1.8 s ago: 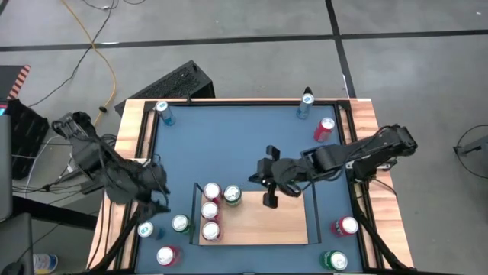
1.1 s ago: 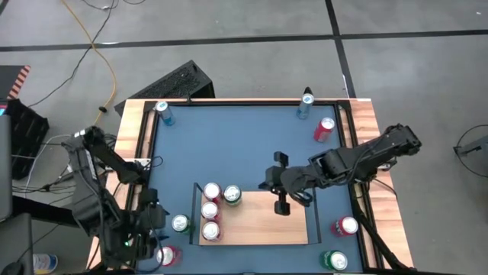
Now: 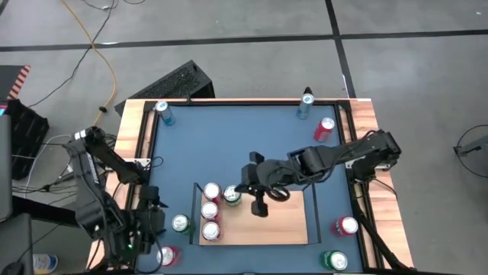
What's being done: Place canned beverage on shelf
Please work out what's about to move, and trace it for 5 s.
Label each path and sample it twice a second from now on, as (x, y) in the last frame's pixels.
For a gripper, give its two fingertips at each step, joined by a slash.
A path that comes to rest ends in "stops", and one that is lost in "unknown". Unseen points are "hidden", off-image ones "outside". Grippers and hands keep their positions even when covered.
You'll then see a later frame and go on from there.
green soda can: (183, 225) (183, 225) (183, 225) (183, 225) (183, 225) (183, 224) (180, 219) (174, 205) (171, 193) (184, 185) (204, 191)
robot's left gripper: (169, 209)/(166, 230) (176, 213)/(173, 233) (182, 215)/(178, 234) (184, 214)/(180, 233) (185, 217)/(181, 236) (183, 219)/(180, 233) (178, 211)/(177, 225) (175, 195)/(177, 208) (168, 180)/(170, 193) (181, 171)/(183, 187) (201, 177)/(201, 195)
robot's right gripper: (234, 191)/(234, 191) (239, 200)/(239, 200) (241, 199)/(241, 199) (241, 198)/(241, 198) (241, 198)/(241, 198) (241, 199)/(241, 199) (243, 204)/(243, 204) (244, 206)/(244, 206) (258, 203)/(258, 203) (267, 199)/(267, 199) (271, 201)/(271, 201)

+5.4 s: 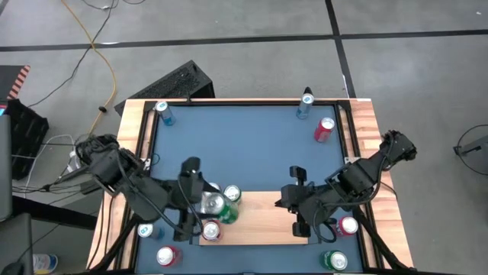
green soda can: (220, 209) (237, 215) (240, 218) (242, 221) (243, 223) (241, 223) stops
robot's left gripper: (220, 194)/(219, 214) (240, 204)/(241, 223) (251, 216)/(249, 233) (252, 214)/(251, 230) (246, 213)/(246, 229) (245, 214)/(245, 230) (242, 211)/(242, 226) (241, 211)/(242, 227) (243, 213)/(242, 231) (243, 212)/(243, 233) (230, 214)/(229, 238)
robot's right gripper: (276, 204)/(276, 204) (285, 206)/(285, 206) (291, 210)/(291, 210) (293, 213)/(293, 213) (291, 208)/(291, 208) (290, 209)/(290, 209) (290, 209)/(290, 209) (291, 211)/(291, 209) (290, 215)/(291, 204) (289, 217)/(289, 201) (271, 220)/(270, 202)

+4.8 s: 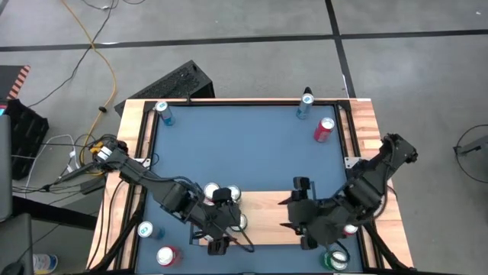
green soda can: (238, 223) (238, 223) (238, 223) (238, 223) (238, 224) (238, 227) (239, 230) (240, 235) (241, 234) (240, 225) (240, 225)
robot's left gripper: (238, 216)/(237, 239) (207, 209)/(205, 235) (186, 208)/(184, 237) stops
robot's right gripper: (280, 222)/(279, 204) (250, 225)/(249, 207) (235, 234)/(235, 211) (233, 234)/(234, 211) (234, 233)/(235, 211) (236, 232)/(238, 211) (238, 231)/(239, 215) (245, 240)/(239, 225) (246, 236)/(239, 221) (248, 232)/(240, 214) (255, 234)/(250, 214)

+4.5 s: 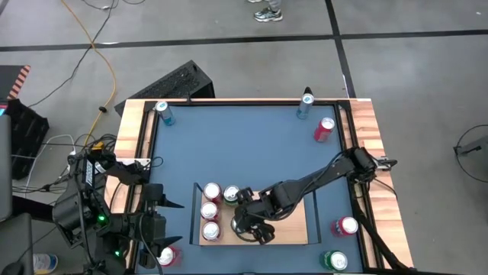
green soda can: (240, 225) (240, 225) (240, 225) (240, 225) (240, 225) (240, 224) (238, 222) (235, 220) (233, 217) (230, 214) (230, 214)
robot's right gripper: (248, 232)/(240, 214) (255, 234)/(250, 214) (254, 242)/(256, 223) (246, 241)/(252, 225) (247, 237)/(249, 233) (247, 232)/(247, 231) (245, 227)/(245, 227) (241, 221)/(241, 221) (237, 217)/(237, 217) (238, 217)/(238, 217) (245, 206)/(245, 206)

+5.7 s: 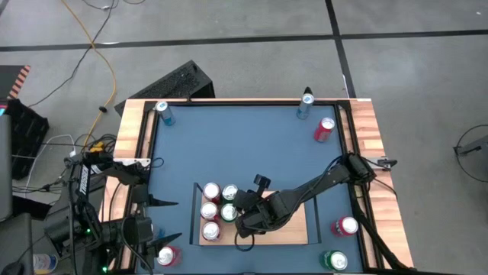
robot's left gripper: (180, 207)/(182, 235) (180, 207)/(182, 235) (178, 209)/(180, 238) (174, 215)/(174, 244) (173, 216)/(173, 245) (173, 216)/(173, 245) (173, 217)/(173, 246) (173, 217)/(172, 246) (173, 217)/(172, 246) (173, 215)/(174, 245) (180, 201)/(185, 230)
robot's right gripper: (241, 193)/(241, 193) (241, 193)/(241, 193) (235, 227)/(235, 227) (225, 238)/(225, 238) (225, 242)/(225, 242) (219, 241)/(219, 241) (218, 237)/(218, 237) (218, 234)/(218, 234) (218, 240)/(218, 240) (261, 235)/(261, 235) (325, 271)/(327, 263)

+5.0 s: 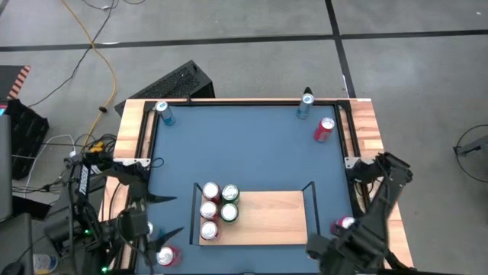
robot's left gripper: (180, 201)/(185, 230) (188, 190)/(195, 217) (190, 173)/(198, 199) (205, 171)/(211, 197) (205, 172)/(210, 198) (204, 172)/(209, 199) (205, 176)/(210, 203) (204, 181)/(210, 206) (202, 179)/(208, 206) stops
robot's right gripper: (325, 271)/(327, 263) outside/(350, 256) (336, 265)/(344, 246) (341, 266)/(348, 246) (341, 269)/(350, 250) (334, 265)/(342, 246) (335, 263)/(343, 244) (332, 265)/(339, 245) (332, 268)/(338, 247) stops

